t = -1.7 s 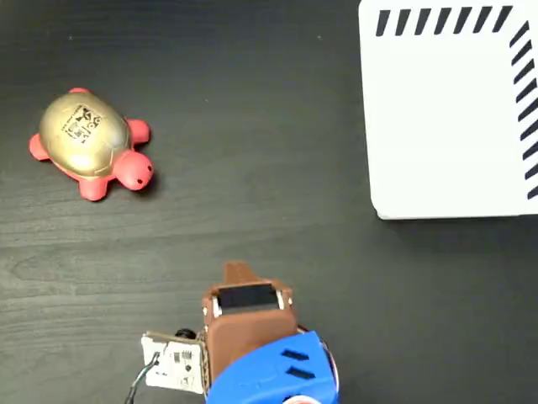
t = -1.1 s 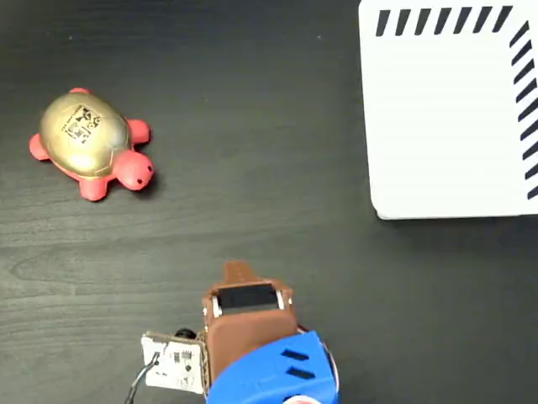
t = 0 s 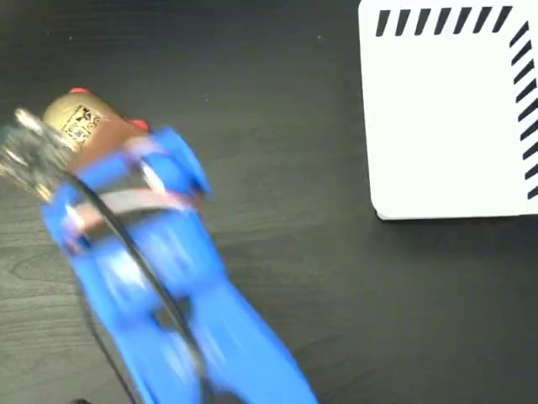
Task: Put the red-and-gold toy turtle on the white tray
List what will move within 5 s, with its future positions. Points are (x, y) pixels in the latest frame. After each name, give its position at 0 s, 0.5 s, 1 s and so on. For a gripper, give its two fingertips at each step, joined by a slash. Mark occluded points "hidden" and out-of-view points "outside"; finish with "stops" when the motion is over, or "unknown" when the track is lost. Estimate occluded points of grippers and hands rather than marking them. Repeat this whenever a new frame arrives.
red-and-gold toy turtle: (90, 142) (90, 142) (90, 142) (90, 142) (90, 142) (90, 142) (90, 142) (90, 142) (89, 143) (84, 147) (81, 105)
brown gripper on blue arm: (108, 170)/(119, 163) (75, 137)/(89, 125) (55, 123)/(78, 101) (56, 137)/(94, 97) (56, 151)/(110, 92) (58, 158)/(117, 94) (61, 163)/(121, 97) (64, 167)/(124, 101) (68, 168)/(124, 106) (69, 168)/(115, 114) (61, 128)/(105, 74)

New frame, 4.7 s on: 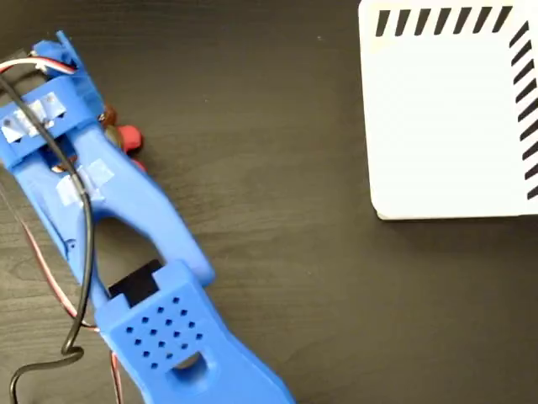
red-and-gold toy turtle: (82, 148) (80, 83) (140, 71) (269, 63) (341, 79) (413, 95) (457, 107) (462, 110) (471, 108) (459, 107) (458, 107)
brown gripper on blue arm: (68, 168)/(110, 117) (58, 108)/(102, 53) (112, 96)/(161, 40) (237, 86)/(289, 33) (312, 101)/(362, 51) (388, 117)/(435, 70) (435, 128)/(481, 82) (439, 132)/(486, 86) (447, 132)/(496, 84) (446, 134)/(508, 75) (403, 96)/(464, 45)

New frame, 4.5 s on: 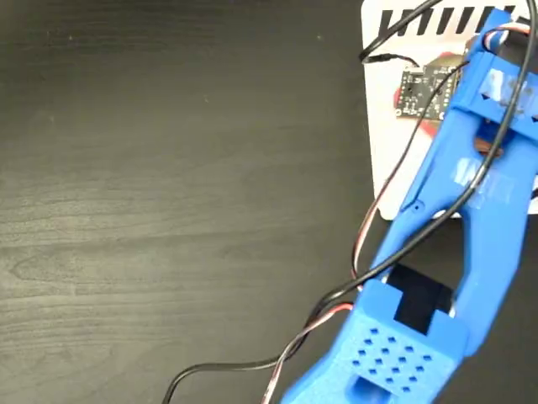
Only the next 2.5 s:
brown gripper on blue arm: (446, 134)/(509, 74) (400, 93)/(461, 43) (355, 52)/(414, 11) (313, 118)/(356, 91) (271, 201)/(297, 189) (238, 267)/(250, 267)

